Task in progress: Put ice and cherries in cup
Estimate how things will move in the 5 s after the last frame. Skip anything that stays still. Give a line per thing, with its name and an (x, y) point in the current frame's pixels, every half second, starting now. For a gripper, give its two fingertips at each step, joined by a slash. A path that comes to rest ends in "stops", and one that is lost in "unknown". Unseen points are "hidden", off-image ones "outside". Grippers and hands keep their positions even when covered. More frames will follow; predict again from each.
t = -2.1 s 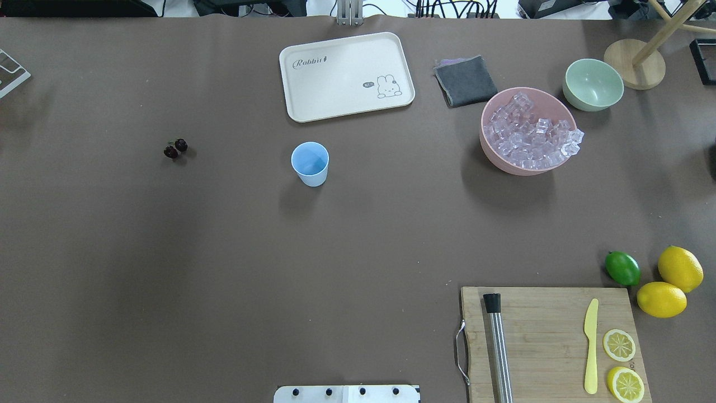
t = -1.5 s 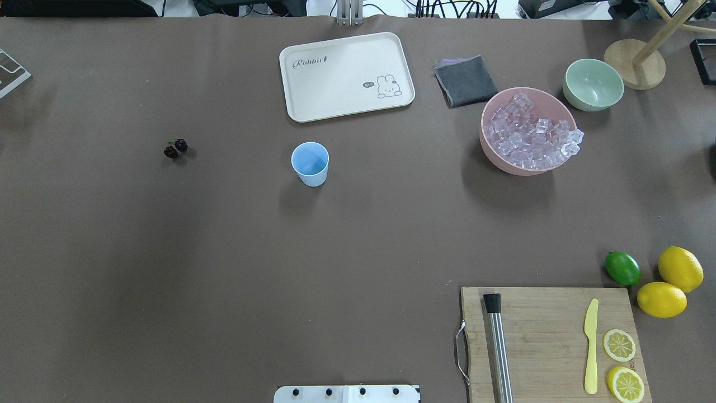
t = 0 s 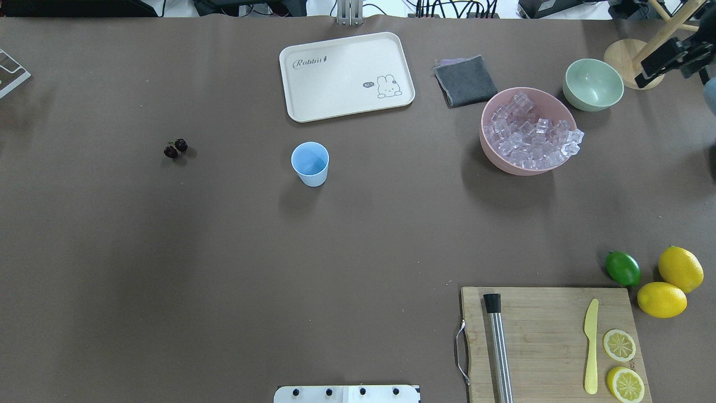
robot's right gripper: (589, 107)/(625, 92) (555, 126)/(581, 103) (560, 131)/(577, 102) (563, 137)/(580, 109) (561, 142)/(578, 113) (562, 146)/(579, 117) (562, 150)/(578, 122) (562, 152)/(576, 125) (561, 152)/(573, 129) (560, 150)/(569, 134) (559, 145)/(568, 129)

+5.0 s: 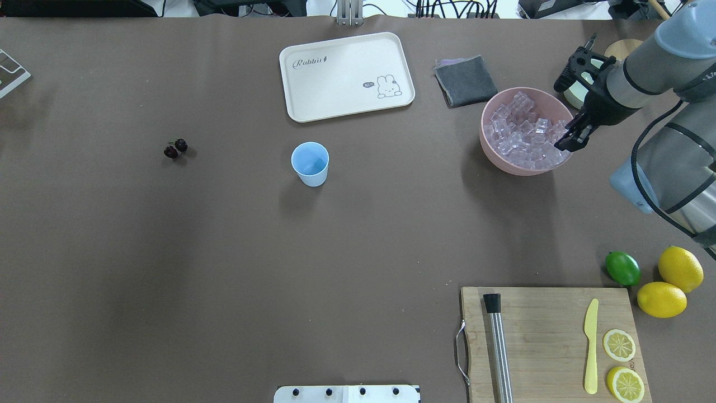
clear ice cube: hidden hidden (336, 146) (321, 153) (305, 161) (307, 161) (307, 163) (309, 169) stops
robot's right gripper: (559, 145)/(568, 130) (532, 125)/(543, 110) (390, 135)/(406, 122) (298, 156)/(318, 145) (299, 159)/(318, 148) (297, 156)/(315, 146) (294, 155)/(323, 139) (314, 133)/(345, 111) (419, 111)/(444, 80) (508, 108)/(527, 73) (540, 129)/(557, 94)

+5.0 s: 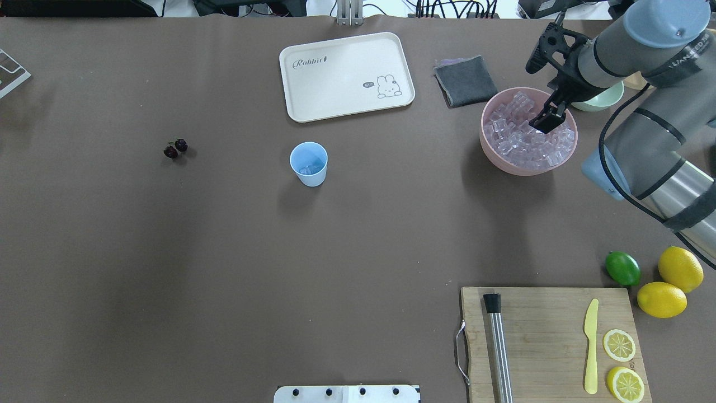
robot's right gripper: (539, 128)/(556, 93) (547, 138)/(564, 103) (543, 145)/(559, 110) (544, 153)/(560, 119) (545, 156)/(561, 123) stops

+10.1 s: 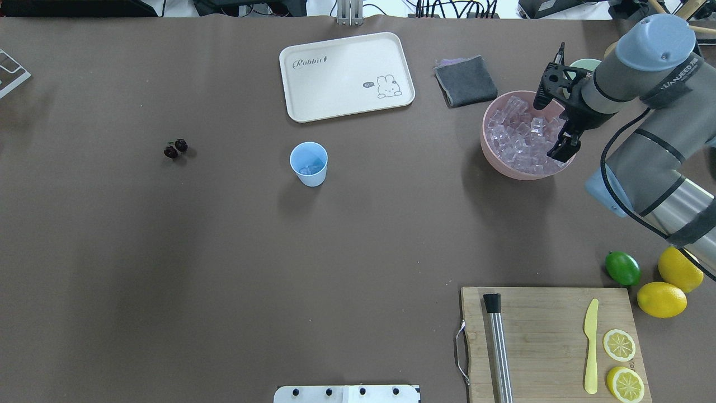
clear ice cube: (560, 159) (561, 159) (565, 158) (568, 153) (569, 144) (569, 136) (508, 132) (440, 129) (364, 142) (323, 153) (309, 159)
robot's right gripper: (552, 155)/(563, 120) (553, 154)/(564, 121) (555, 154)/(566, 120) (558, 146)/(566, 124) (559, 142)/(565, 126) (565, 131)/(572, 114) (537, 119)/(547, 103) (427, 130)/(442, 118) (333, 145)/(351, 135) (298, 153)/(316, 144) (297, 154)/(315, 145)

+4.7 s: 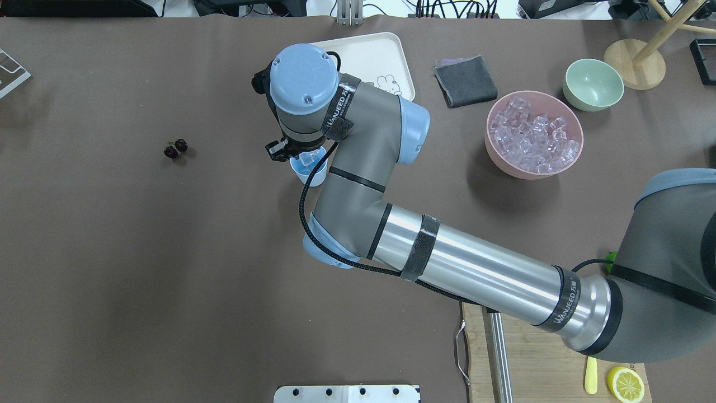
pair of dark cherries: (176, 149) (176, 149) (176, 149) (176, 149) (176, 149) (176, 149) (176, 149) (177, 149) (178, 149) (176, 149) (188, 140)
robot's left gripper: outside outside outside outside (80, 96)/(119, 111) (139, 117)/(174, 130) (156, 135)/(189, 146) (170, 148)/(196, 156) (170, 141)/(193, 149) (175, 142)/(186, 145) (181, 138)/(187, 140)
robot's right gripper: (298, 154)/(315, 145) (298, 154)/(315, 145) (292, 155)/(323, 138) (366, 99)/(406, 85) (589, 59)/(621, 45) outside outside outside outside outside outside

